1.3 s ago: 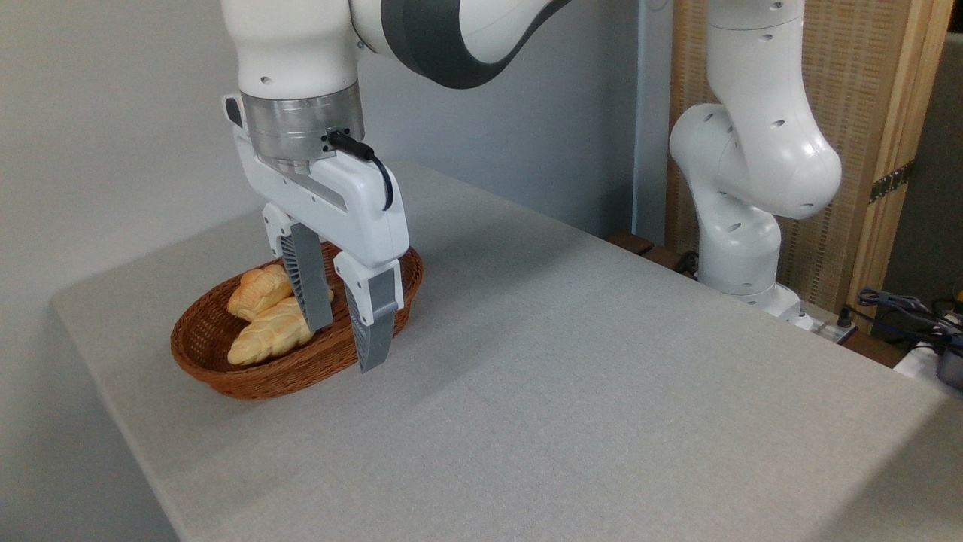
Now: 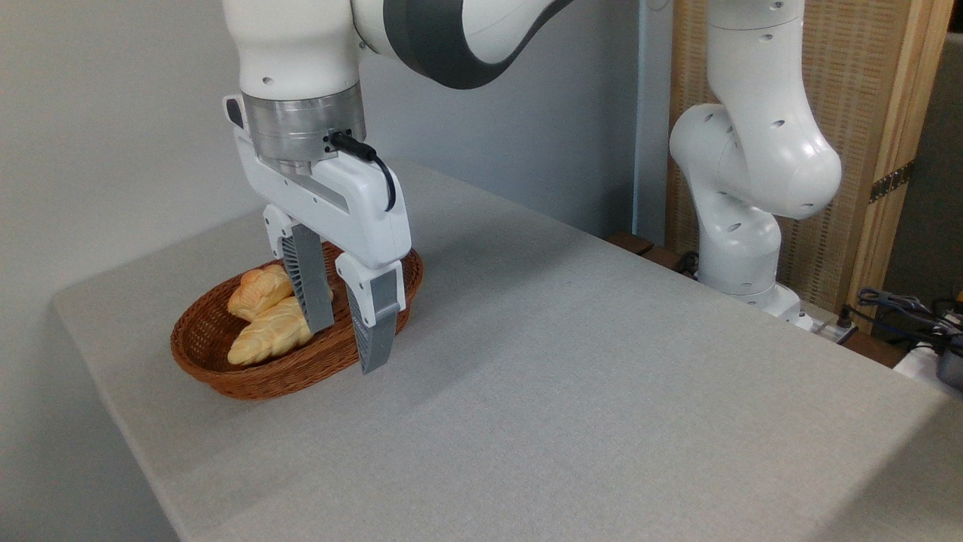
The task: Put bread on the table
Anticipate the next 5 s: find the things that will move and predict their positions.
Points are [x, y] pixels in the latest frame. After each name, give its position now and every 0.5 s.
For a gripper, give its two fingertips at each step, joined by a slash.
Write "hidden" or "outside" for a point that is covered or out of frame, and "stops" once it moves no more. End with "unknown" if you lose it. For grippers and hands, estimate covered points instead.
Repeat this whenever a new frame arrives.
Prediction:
golden puff pastry bread: [262, 292] [262, 292] [262, 292] [262, 292] [262, 292] [262, 292] [261, 293] [260, 293] [250, 292] [252, 294] [317, 324]
robot gripper: [322, 328]/[372, 369] [322, 328]/[372, 369] [322, 328]/[372, 369] [322, 328]/[372, 369] [288, 297]/[332, 336] [258, 273]/[299, 310] [247, 276]/[287, 311] [237, 278]/[275, 312] [229, 279]/[257, 304] [234, 281]/[255, 300] [295, 308]/[320, 331]

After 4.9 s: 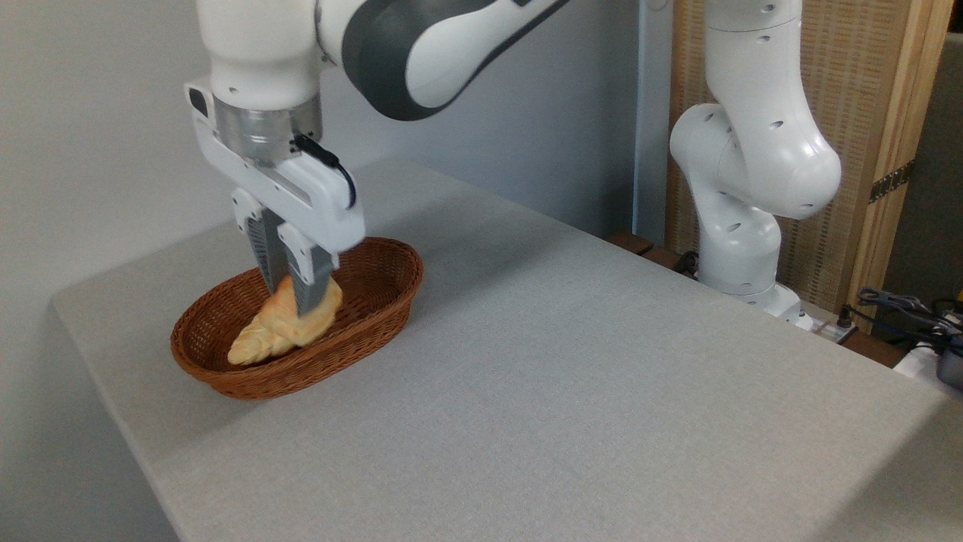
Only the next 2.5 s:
golden puff pastry bread: [301, 309] [381, 385] [405, 410] stops
robot gripper: [278, 292]/[304, 315] [360, 370]/[385, 394] [375, 378]/[414, 414] [355, 367]/[402, 411] [319, 336]/[369, 378] [315, 330]/[366, 370]

